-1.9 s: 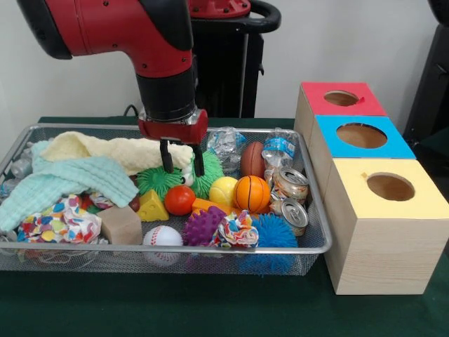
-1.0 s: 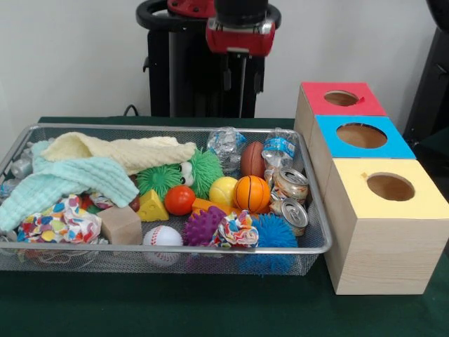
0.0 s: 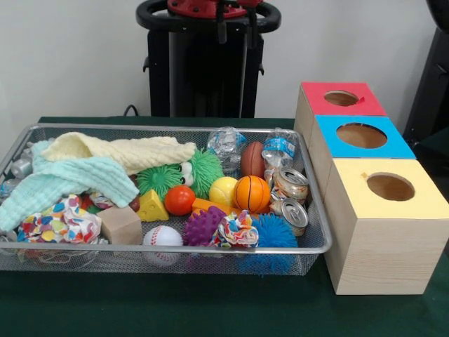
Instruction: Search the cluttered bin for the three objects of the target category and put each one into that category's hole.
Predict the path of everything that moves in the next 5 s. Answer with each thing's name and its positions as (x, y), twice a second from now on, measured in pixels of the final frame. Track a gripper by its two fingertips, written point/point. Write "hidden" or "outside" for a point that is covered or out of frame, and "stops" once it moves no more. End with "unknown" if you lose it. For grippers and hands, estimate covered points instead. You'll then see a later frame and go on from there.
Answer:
gripper: (243, 44)/(221, 40) (201, 41)/(183, 36) (200, 58)/(181, 54) (206, 77)/(186, 74) (194, 86)/(176, 83) (171, 91)/(155, 87) (149, 102)/(134, 98) (145, 118)/(128, 113) (152, 124)/(134, 120) (148, 126)/(129, 121) (124, 140)/(107, 135)

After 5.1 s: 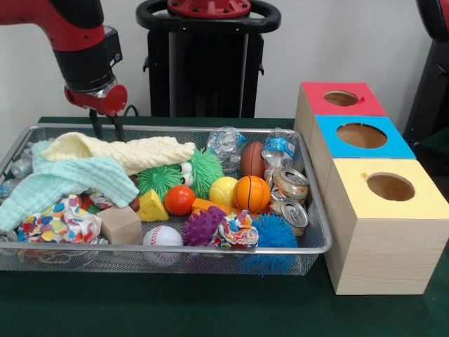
pale yellow cloth: (118, 152) (117, 153) (120, 154) (123, 155) (128, 163) (140, 186) (155, 203) (170, 208) (181, 210) (186, 213) (185, 214)
light blue cloth: (65, 183) (65, 183) (66, 183) (66, 183) (66, 185) (67, 190) (78, 194) (83, 193) stops
white baseball: (163, 246) (163, 246) (163, 246) (163, 246) (163, 246) (166, 246) (176, 248) (185, 248) (187, 248) (188, 248) (181, 248)
yellow cheese wedge: (152, 207) (152, 207) (152, 207) (152, 207) (158, 210) (179, 220) hidden hidden hidden hidden hidden
purple knobby toy: (206, 228) (206, 228) (206, 228) (206, 228) (206, 228) (209, 228) (214, 229) (223, 230) (231, 231) stops
small multicolored paper wad: (236, 231) (236, 231) (236, 231) (236, 231) (236, 231) (236, 231) (239, 232) (246, 232) (256, 232) (265, 233) (265, 233)
gripper: (120, 142)/(103, 137) (110, 153)/(93, 148) (119, 161)/(100, 156) (123, 163)/(103, 158) (129, 179)/(107, 174) (142, 213)/(119, 208) (166, 239)/(142, 232) (181, 238)/(157, 230) (202, 238)/(178, 229) (214, 235)/(191, 225) (199, 220)/(176, 209)

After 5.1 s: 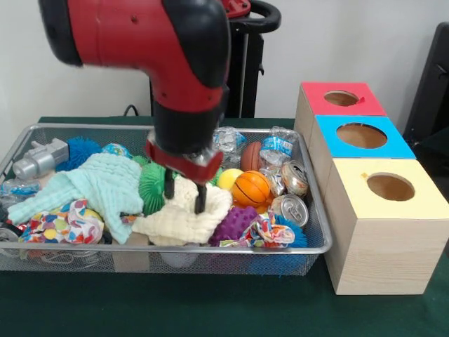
light blue cloth: (85, 192) (85, 192) (85, 192) (85, 192) (91, 194) (110, 196) (132, 199) (163, 201) (189, 199) (156, 199) (121, 199)
crumpled polka-dot paper: (62, 225) (62, 225) (62, 225) (62, 225) (63, 224) (65, 222) (69, 221) (73, 220) (73, 220) (68, 215) (54, 204)
yellow smiley ball: (86, 223) (86, 223) (86, 223) (86, 223) (86, 223) (86, 224) hidden (87, 230) (87, 230) (81, 230) (65, 229)
gripper: (192, 210)/(169, 200) (165, 159)/(143, 148) (128, 149)/(108, 140) (76, 167)/(61, 158) (87, 182)/(70, 174) (126, 201)/(106, 195) (145, 197)/(125, 190) (198, 193)/(176, 186) (249, 179)/(225, 172) (212, 183)/(190, 176) (97, 176)/(85, 169)

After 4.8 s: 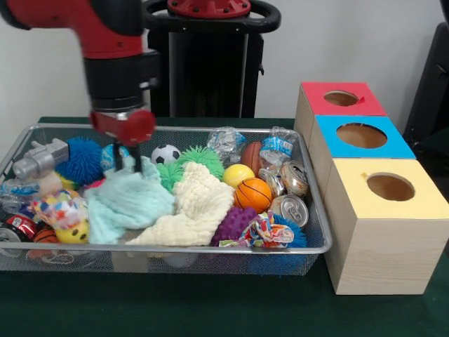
light blue cloth: (128, 201) (111, 197) (119, 201) stops
crumpled polka-dot paper: (60, 208) (44, 199) (49, 204) (51, 204) (51, 204) (51, 204) (51, 204) (51, 204) (50, 206) (48, 209) (41, 214)
yellow smiley ball: (72, 230) (53, 229) stops
gripper: (135, 184)/(119, 177) (94, 170)/(82, 163) (135, 180)/(120, 175) (141, 179)/(126, 174) (126, 154)/(111, 148) (123, 123)/(106, 115) (110, 132)/(92, 123) (95, 171)/(75, 164) (87, 200)/(67, 193) (84, 203)/(65, 196) (71, 206)/(52, 199)

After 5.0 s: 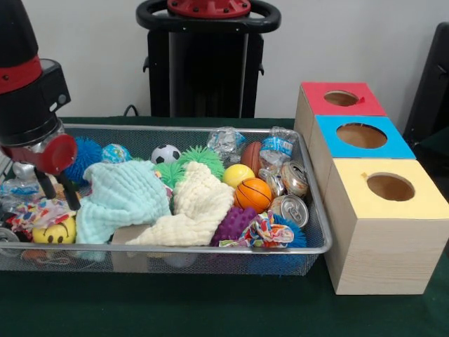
crumpled polka-dot paper: (41, 214) (34, 219) (36, 219) (37, 220) (37, 220) (37, 219) (37, 218) (41, 213) (49, 200) (59, 190) (66, 188)
yellow smiley ball: (55, 231) (58, 229) (58, 229) (58, 229) (59, 229) (60, 229) (60, 228) (63, 226) (64, 222) (72, 219) (76, 219)
gripper: (73, 206)/(53, 198) (53, 209)/(33, 202) (50, 215)/(29, 207) (68, 230)/(44, 223) (66, 251)/(43, 244) (50, 252)/(28, 245) (55, 250)/(33, 244) (62, 246)/(41, 240) (61, 236)/(41, 231) (54, 223)/(37, 219) (62, 227)/(45, 225)

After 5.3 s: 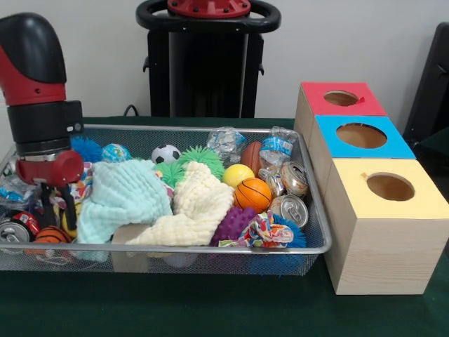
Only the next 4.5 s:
yellow smiley ball: (78, 219) (95, 216) (90, 217) (86, 218) stops
gripper: (68, 229)/(51, 227) (90, 221)/(72, 218) (84, 219)/(67, 215) (54, 225)/(38, 220) (41, 231)/(25, 225) (66, 244)/(47, 239) (101, 251)/(80, 246) (96, 255)/(77, 250) (80, 246)/(61, 241) (77, 223)/(56, 218)

